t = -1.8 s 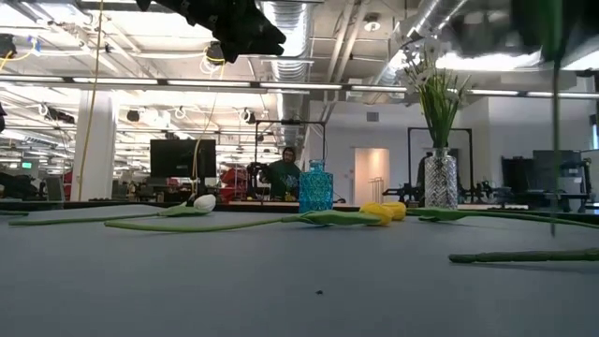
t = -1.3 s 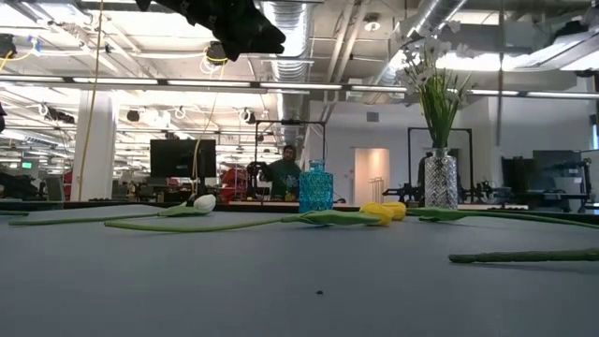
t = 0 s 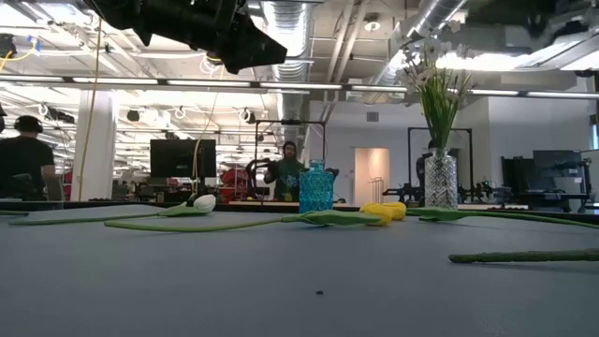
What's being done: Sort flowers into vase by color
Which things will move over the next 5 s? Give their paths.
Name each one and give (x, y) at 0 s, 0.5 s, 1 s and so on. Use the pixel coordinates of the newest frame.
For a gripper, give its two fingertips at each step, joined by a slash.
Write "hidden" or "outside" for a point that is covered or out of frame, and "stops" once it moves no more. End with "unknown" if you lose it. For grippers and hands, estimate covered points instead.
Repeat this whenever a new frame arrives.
white tulip with green stem: (493, 39) (494, 46) (496, 52) (492, 55) (492, 55) (491, 58) (490, 61) (489, 62) stops
robot's left gripper: (286, 60)/(287, 53) (286, 60)/(287, 53) (286, 60)/(287, 53) (286, 58)/(288, 51) (287, 56)/(288, 48) (296, 66)/(297, 59) (299, 78)/(301, 71) (305, 75)/(307, 69) (373, 112)/(380, 107) (423, 158)/(442, 152) (427, 163)/(450, 158)
robot's right gripper: (469, 23)/(469, 23) (487, 18)/(487, 18) (499, 45)/(499, 45) (496, 52)/(496, 52) (495, 47)/(495, 47) (490, 55)/(490, 55) (491, 52)/(491, 52) (491, 54)/(491, 54) (486, 60)/(486, 60) stops

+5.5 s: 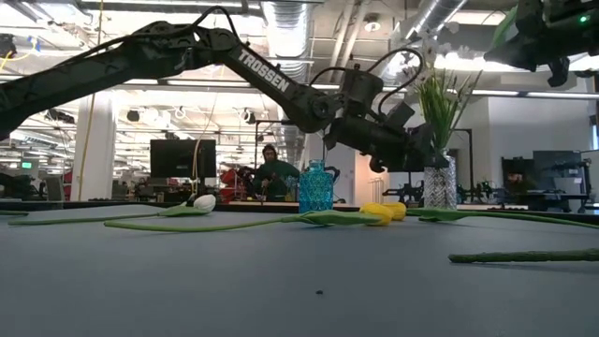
white tulip with green stem: (486, 66) (475, 77) (463, 96) (458, 107) (455, 114) stops
white tulip with green stem: (126, 214) (126, 214) (126, 214) (126, 214) (126, 214) (126, 214) (126, 214) (126, 214) (126, 214) (135, 208) (180, 174)
robot's left gripper: (434, 167)/(450, 163) (436, 167)/(449, 165) (436, 168)/(450, 165) (436, 169)/(449, 166) (436, 169)/(449, 166) (432, 174)/(447, 172) (401, 163)/(412, 162) (329, 113)/(333, 110) (220, 127)/(227, 123) (151, 196)/(162, 197) (146, 220)/(157, 221)
robot's right gripper: (485, 60)/(485, 60) (474, 70)/(474, 71) (464, 89)/(464, 90) (456, 109)/(456, 109) (453, 118)/(456, 119) (464, 113)/(473, 119) (473, 110)/(480, 119) (487, 112)/(491, 126) (494, 106)/(493, 121) stops

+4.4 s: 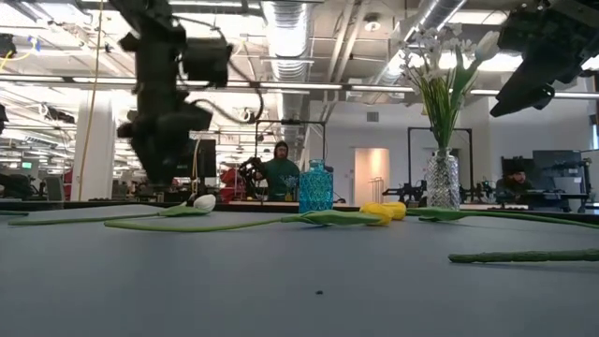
white tulip with green stem: (126, 214) (171, 181) (216, 147) (270, 114) (337, 80) (378, 89) (395, 92) (399, 92) stops
robot's left gripper: (157, 183)/(168, 184) (145, 220)/(157, 221) (180, 201)/(181, 201) (297, 77)/(297, 77) (349, 71)/(349, 71) (382, 77)/(382, 77) (395, 85)/(395, 85) (395, 81)/(395, 81) stops

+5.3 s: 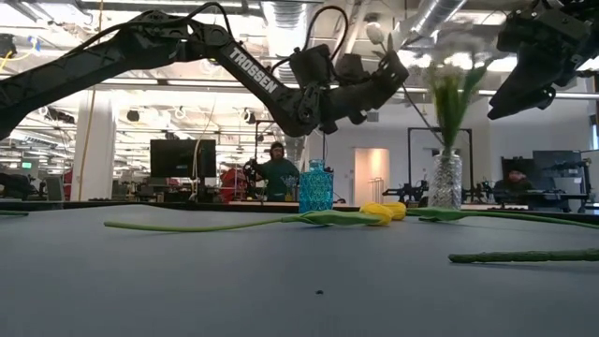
white tulip with green stem: (461, 115) (485, 118) (477, 182) (467, 201) stops
white tulip with green stem: (404, 88) (407, 92) (404, 93) (404, 93) (403, 74) (358, 46) (312, 19) (268, 10) (251, 11) stops
clear textured glass vase: (446, 181) (453, 181) (453, 198) (454, 204) stops
bunch of small white flowers: (450, 98) (473, 100) (471, 173) (459, 197) stops
robot's left gripper: (405, 78)/(405, 78) (407, 83)/(407, 83) (407, 85)/(407, 85) (407, 86)/(407, 86) (406, 70)/(406, 70) (348, 28)/(348, 28) (312, 11)/(312, 11) outside outside outside outside
robot's right gripper: (491, 107)/(490, 120) (491, 107)/(490, 120) (491, 107)/(490, 120) (491, 107)/(490, 120) (458, 84)/(465, 99) (439, 100)/(451, 109) (426, 134)/(442, 140) (410, 143)/(424, 152) (423, 167)/(437, 169) (434, 170)/(457, 172) (434, 179)/(458, 180)

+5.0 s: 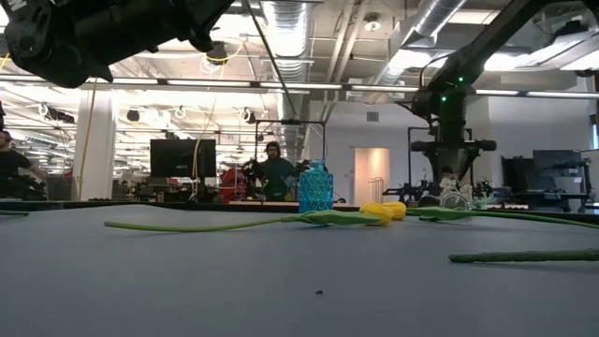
white tulip with green stem: (467, 201) (467, 201) (467, 201) (466, 201) (461, 198) (451, 198) stops
clear textured glass vase: (454, 204) (454, 204) (452, 204) (450, 204) (449, 199) (460, 200) (465, 203) (466, 205) (466, 205) (454, 204) (460, 204)
bunch of small white flowers: (459, 197) (459, 197) (458, 197) (458, 197) (455, 196) (439, 196) (440, 196) (445, 193) (445, 193) (443, 193) (448, 195)
robot's right gripper: (434, 179)/(458, 180) (442, 187)/(467, 185) (446, 201)/(471, 201) (440, 204)/(464, 207) (451, 203)/(459, 203) (450, 203)/(453, 203) (448, 201)/(455, 201) (440, 193)/(464, 193) (441, 200)/(469, 201) (432, 212)/(460, 212) (447, 217)/(468, 215)

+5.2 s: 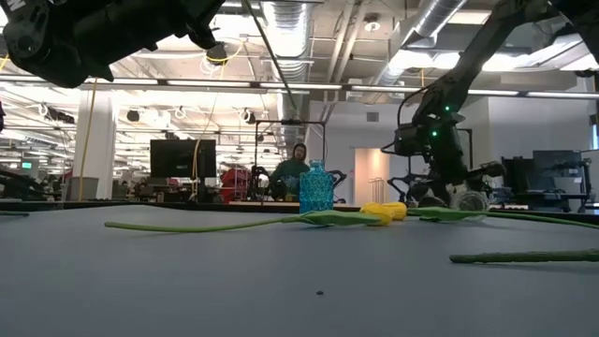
white tulip with green stem: (459, 198) (459, 196) (438, 130) (418, 65) (449, 23) (449, 70) (437, 71) (435, 55) stops
white tulip with green stem: (251, 9) (251, 9) (251, 10) (251, 11) (251, 11) (250, 13) hidden hidden hidden (420, 4) (416, 11)
clear textured glass vase: (469, 204) (473, 204) (459, 153) (446, 101) (468, 94) (481, 142) (481, 143) (488, 136) stops
bunch of small white flowers: (452, 196) (452, 194) (430, 129) (408, 64) (441, 21) (440, 68) (427, 69) (424, 56) (422, 56) (423, 58) (423, 61)
robot's right gripper: (461, 216)/(476, 213) (460, 211)/(475, 207) (444, 162)/(459, 158) (417, 90)/(432, 88) (439, 61)/(456, 60) (446, 105)/(462, 104) (434, 101)/(450, 101) (434, 89)/(448, 88) stops

